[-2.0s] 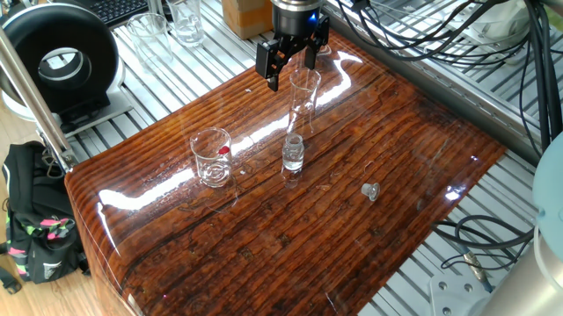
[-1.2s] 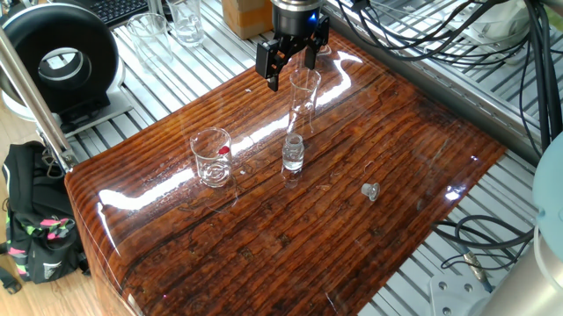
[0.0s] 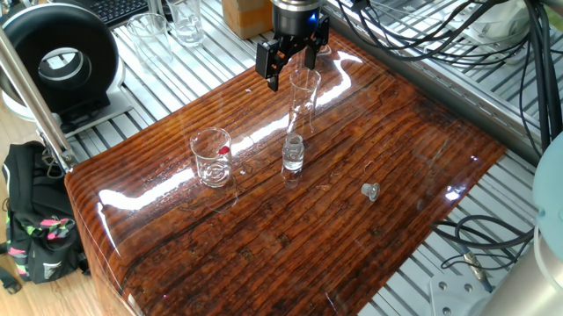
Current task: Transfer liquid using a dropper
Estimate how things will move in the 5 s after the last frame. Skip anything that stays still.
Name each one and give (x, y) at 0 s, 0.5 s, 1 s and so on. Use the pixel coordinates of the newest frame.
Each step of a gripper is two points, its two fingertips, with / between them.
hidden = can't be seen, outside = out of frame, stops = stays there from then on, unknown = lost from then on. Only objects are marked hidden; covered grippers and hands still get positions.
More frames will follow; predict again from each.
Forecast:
gripper: (273, 88)/(306, 70) (287, 83)/(288, 82) (281, 80)/(282, 79) (270, 83)/(271, 83) (246, 98)/(246, 98) (243, 123)/(244, 123) (224, 137)/(240, 126) (203, 135)/(228, 117) (199, 133)/(226, 113) (207, 138)/(230, 121) (214, 145)/(237, 128)

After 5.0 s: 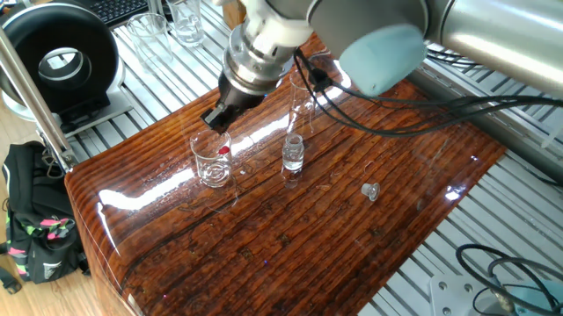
gripper: (214, 144)/(237, 128) (216, 146)/(238, 130) (213, 144)/(234, 129) (217, 147)/(238, 131) (215, 150)/(237, 132) (214, 155)/(236, 138) (211, 155)/(233, 136) (208, 155)/(229, 137) (214, 156)/(235, 139) (214, 157)/(234, 143) (213, 159)/(231, 146)

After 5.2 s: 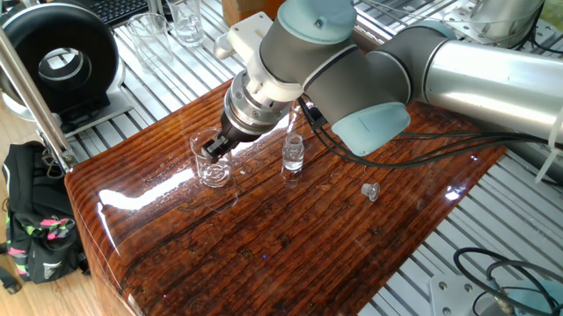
gripper: (213, 158)/(231, 146) (216, 156)/(233, 144) (216, 155)/(232, 144) (216, 154)/(231, 144) (217, 154)/(230, 144) (219, 154)/(231, 145) (218, 155)/(230, 146) (218, 154)/(229, 147) (219, 154)/(227, 148) (224, 150)/(225, 150) (218, 150)/(219, 149)

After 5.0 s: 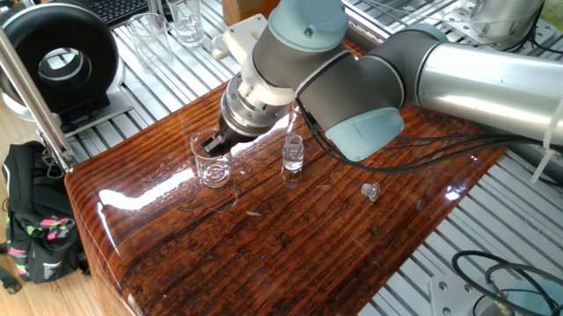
glass dropper with red bulb: (216, 162) (216, 153) (217, 143) (217, 136) (217, 135) (241, 127) (289, 109) (294, 108) stops
gripper: (219, 150)/(220, 149) (214, 143)/(215, 142) (218, 137)/(219, 136) (217, 124)/(218, 123) (233, 103)/(234, 102) (256, 99)/(257, 99) (286, 100)/(286, 99) (295, 97)/(296, 96) stops

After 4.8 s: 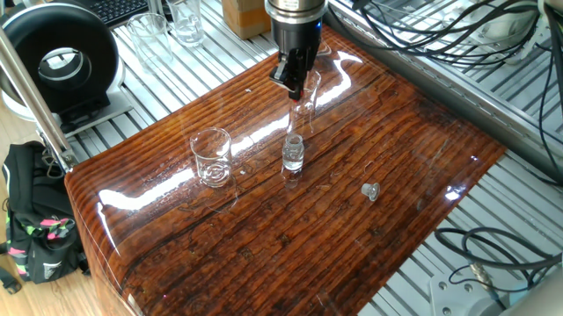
glass dropper with red bulb: (293, 108) (294, 110) (294, 112) (295, 113) (295, 113) (295, 113) (291, 125) stops
gripper: (294, 98)/(295, 97) (295, 100)/(296, 99) (296, 101)/(296, 101) (296, 103)/(296, 102) (293, 105)/(294, 105) (292, 109)/(292, 108) (292, 113)/(293, 113) (293, 116)/(294, 116) (292, 119)/(293, 118) (291, 122)/(291, 122) (289, 125)/(290, 124)

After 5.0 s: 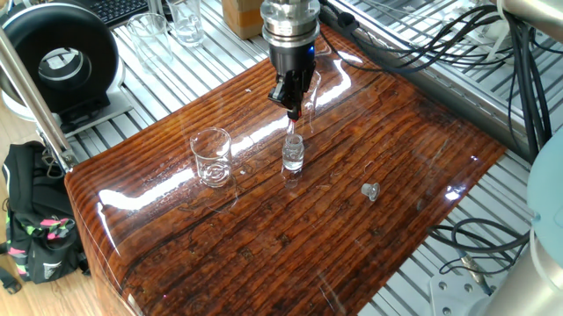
glass dropper with red bulb: (292, 129) (292, 129) (292, 134) (293, 139) (295, 143) stops
gripper: (293, 117)/(293, 117) (291, 121)/(292, 121) (290, 124)/(290, 123) (289, 125)/(290, 125) (287, 127)/(292, 121) (282, 131)/(294, 118) (281, 133)/(295, 117) (282, 132)/(295, 116) (291, 130)/(303, 114) (298, 130)/(308, 117) (298, 130)/(308, 118)

